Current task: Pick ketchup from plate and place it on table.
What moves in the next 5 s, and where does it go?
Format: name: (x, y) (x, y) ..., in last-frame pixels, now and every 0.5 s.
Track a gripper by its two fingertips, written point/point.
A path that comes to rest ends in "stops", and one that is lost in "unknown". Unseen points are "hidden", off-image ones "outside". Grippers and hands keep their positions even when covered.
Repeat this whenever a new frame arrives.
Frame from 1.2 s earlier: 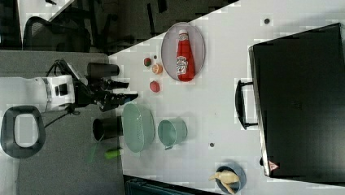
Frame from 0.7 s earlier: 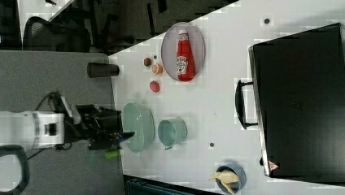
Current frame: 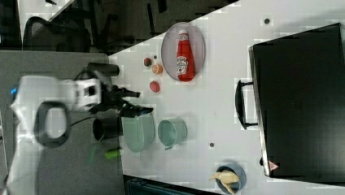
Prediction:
red ketchup bottle: (185, 58) (185, 58) (185, 58) (185, 58) (185, 58) (184, 56) (183, 54) (172, 52) (152, 54) (154, 79) (173, 105)
black robot gripper: (153, 110)/(140, 94) (166, 94)/(157, 87) (177, 80)/(170, 78) (186, 69)/(178, 67) (194, 57)/(187, 56) (193, 56)/(186, 55) (192, 55)/(186, 54) (182, 53)/(176, 53) (163, 55)/(157, 55) (166, 80)/(160, 79) (185, 107)/(179, 105)

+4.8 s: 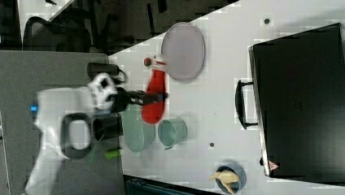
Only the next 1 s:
red ketchup bottle: (155, 94) (185, 110) (200, 114)
black robot gripper: (168, 95)/(162, 94) (196, 112)/(190, 111) (211, 118)/(204, 116)

